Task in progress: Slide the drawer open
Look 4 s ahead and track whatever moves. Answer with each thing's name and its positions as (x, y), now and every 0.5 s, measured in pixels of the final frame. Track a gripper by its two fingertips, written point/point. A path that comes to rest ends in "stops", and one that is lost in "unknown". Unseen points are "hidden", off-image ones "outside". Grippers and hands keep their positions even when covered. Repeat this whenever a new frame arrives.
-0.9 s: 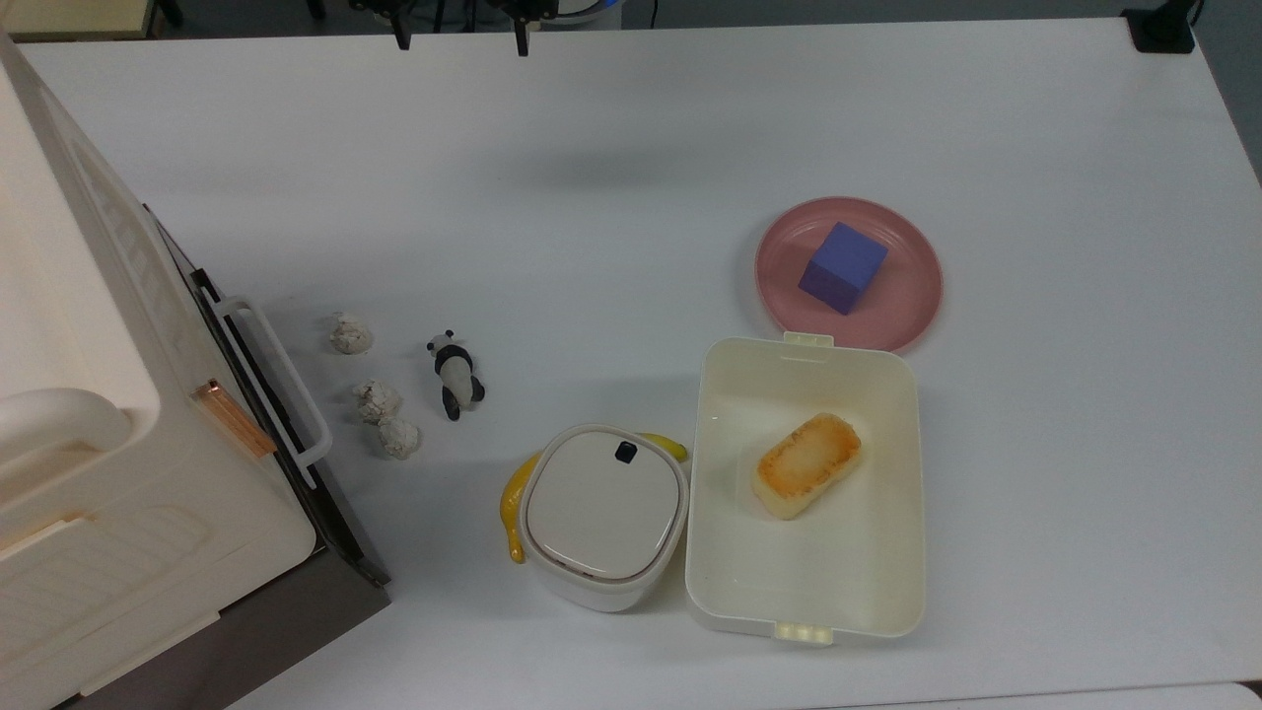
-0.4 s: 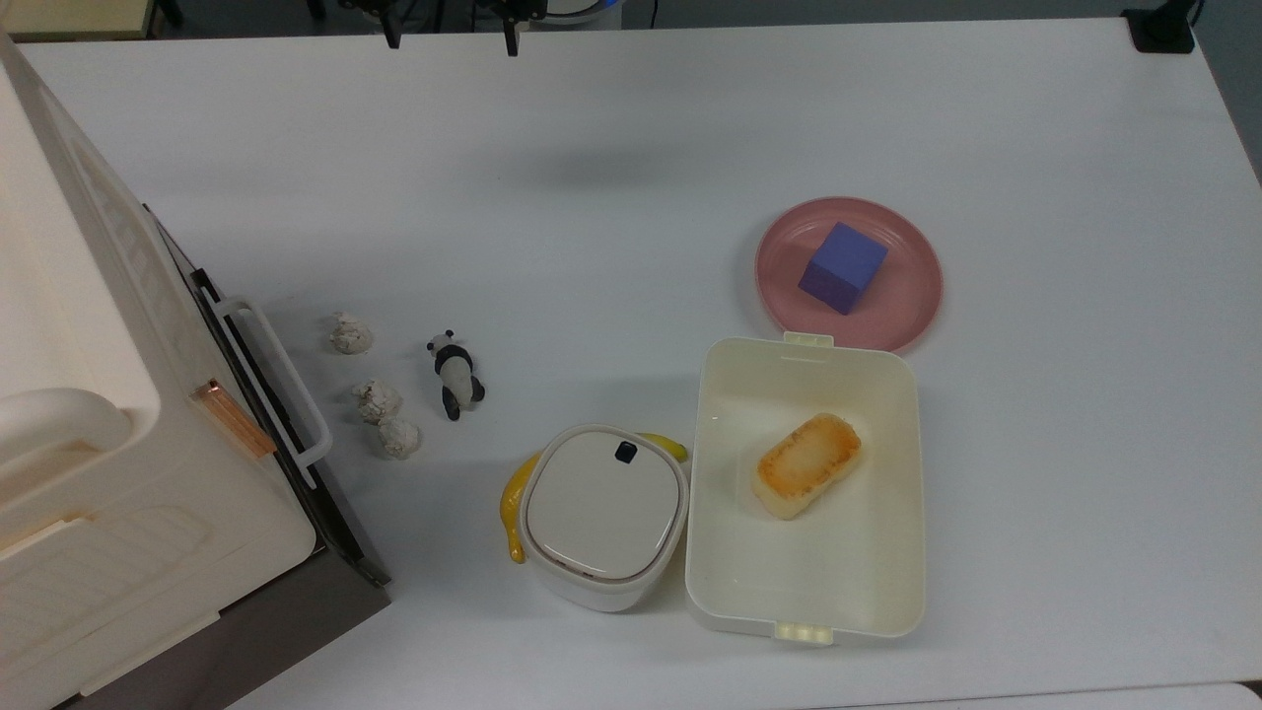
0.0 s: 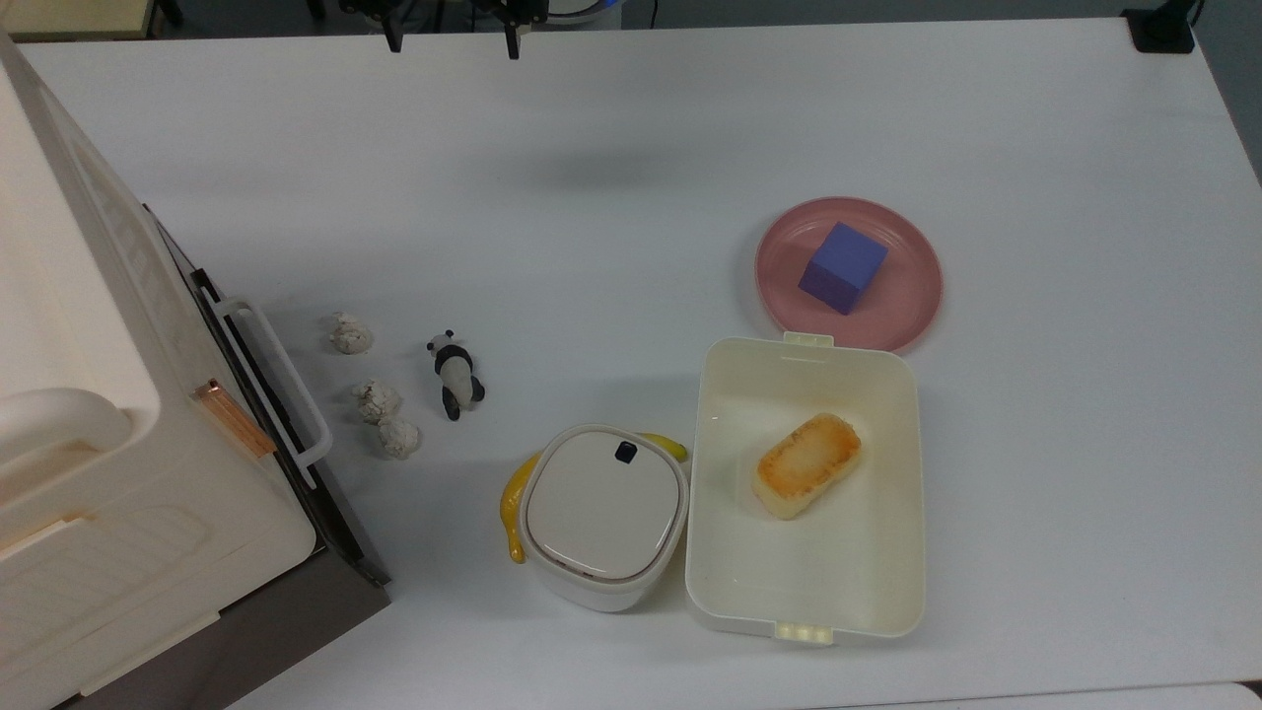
wooden drawer with white handle: (162, 436) (162, 436) (162, 436) (162, 436) (181, 428) (263, 396) (343, 367) stops
gripper: (402, 46)/(510, 52) (392, 108)/(500, 101) (241, 258)/(353, 249) (246, 343)/(349, 333) (279, 360)/(329, 356) (381, 319)/(397, 316) (498, 284)/(544, 276) (440, 132)/(549, 140) (403, 85)/(511, 95)

